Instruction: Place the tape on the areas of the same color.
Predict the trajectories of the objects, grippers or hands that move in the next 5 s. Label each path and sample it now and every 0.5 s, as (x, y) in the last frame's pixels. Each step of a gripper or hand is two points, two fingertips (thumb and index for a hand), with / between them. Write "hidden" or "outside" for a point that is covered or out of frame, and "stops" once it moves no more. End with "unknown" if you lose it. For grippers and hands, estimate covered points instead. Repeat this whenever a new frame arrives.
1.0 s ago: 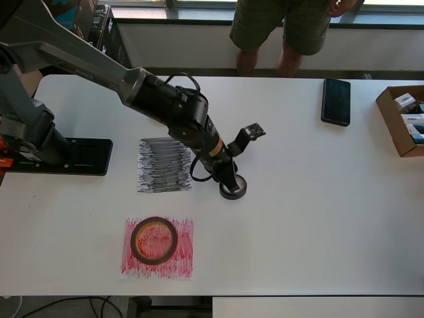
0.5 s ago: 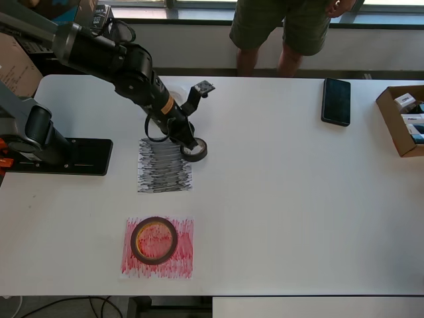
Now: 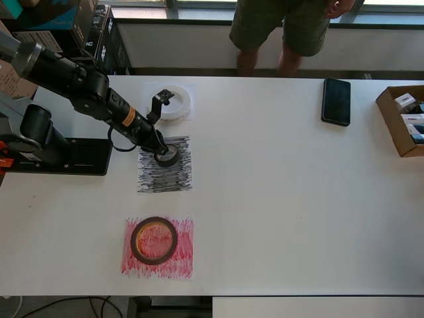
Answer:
human hand: (326, 13)/(329, 17) (325, 13)/(329, 18) (326, 14)/(329, 18) (326, 14)/(330, 19) (327, 15)/(330, 19) (327, 14)/(330, 19) (327, 14)/(330, 19) (325, 13)/(327, 17) (319, 11)/(322, 15) (313, 11)/(316, 15) (311, 10)/(315, 14)
robot's right gripper: (162, 148)/(164, 149) (162, 148)/(164, 149) (161, 149)/(164, 152) (160, 148)/(165, 153) (160, 150)/(165, 156) (183, 131)/(188, 137) (160, 106)/(163, 110) (139, 100)/(141, 103) (124, 108)/(125, 111) (121, 107)/(121, 108) (117, 115)/(117, 116)

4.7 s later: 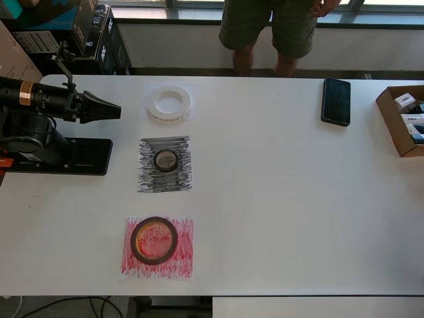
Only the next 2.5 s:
human hand: (311, 11)/(315, 16) (311, 9)/(315, 13) (313, 7)/(317, 11) (321, 8)/(324, 13) (335, 18)/(337, 23) (343, 28)/(343, 34)

